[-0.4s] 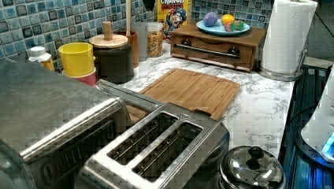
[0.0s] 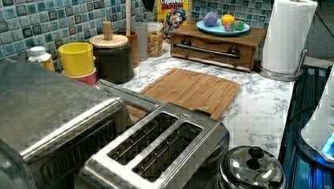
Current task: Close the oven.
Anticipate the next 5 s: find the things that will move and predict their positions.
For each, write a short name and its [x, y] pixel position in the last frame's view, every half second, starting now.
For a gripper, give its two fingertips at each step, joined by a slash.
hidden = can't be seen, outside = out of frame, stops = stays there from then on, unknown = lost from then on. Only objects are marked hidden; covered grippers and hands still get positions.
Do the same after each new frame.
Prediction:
toaster oven door: [120, 106] [120, 106] [120, 106] [120, 106] [120, 106] [120, 106] [120, 106] [120, 106] [120, 104] [121, 102] [119, 98]
black robot gripper: [148, 10]/[151, 11] [149, 26]/[152, 27] [150, 42]/[154, 44] [151, 58]/[155, 60] [149, 76]/[153, 78] [146, 93]/[150, 95] [142, 98]/[146, 100] [140, 98]/[145, 101] [137, 97]/[142, 99] [134, 96]/[139, 98] [127, 86]/[132, 88]

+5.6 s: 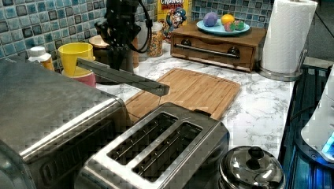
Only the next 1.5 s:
toaster oven door: [115, 93] [117, 98] [119, 102] [120, 106]
black robot gripper: [112, 73]/[117, 74] [103, 71]/[108, 71] [94, 69]/[99, 69] [87, 67]/[91, 66]

